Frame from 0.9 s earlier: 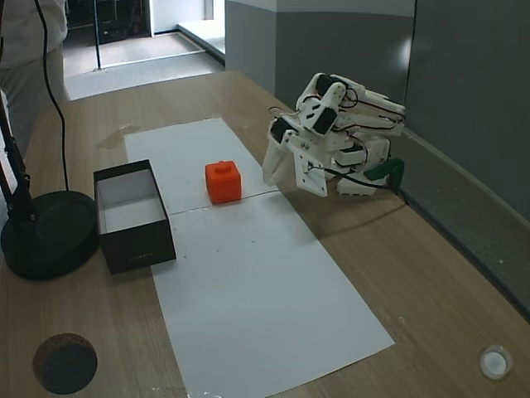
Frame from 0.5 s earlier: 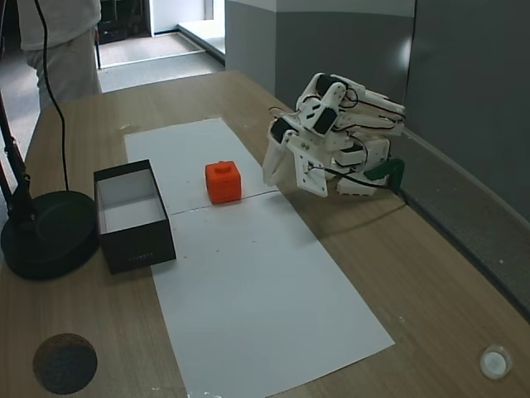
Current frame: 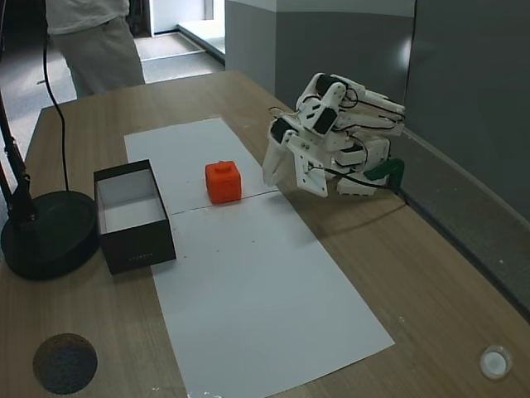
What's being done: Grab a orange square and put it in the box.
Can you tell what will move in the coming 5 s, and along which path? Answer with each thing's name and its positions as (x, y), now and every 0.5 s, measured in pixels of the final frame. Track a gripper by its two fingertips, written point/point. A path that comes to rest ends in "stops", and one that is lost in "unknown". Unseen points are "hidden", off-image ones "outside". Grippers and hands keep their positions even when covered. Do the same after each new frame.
orange cube: (223, 182) (223, 182) (223, 182) (223, 182) (220, 181) (214, 179) (186, 191) (158, 203) (145, 219) (147, 224) (147, 224)
white robot gripper: (265, 182)/(271, 185) (265, 182)/(271, 185) (223, 119)/(247, 149) (208, 150)/(250, 162) (201, 169)/(244, 172) (200, 181)/(232, 180) (165, 173)/(203, 177) (130, 166)/(174, 174) (149, 133)/(176, 139) (243, 60)/(250, 68) (263, 67)/(264, 74)

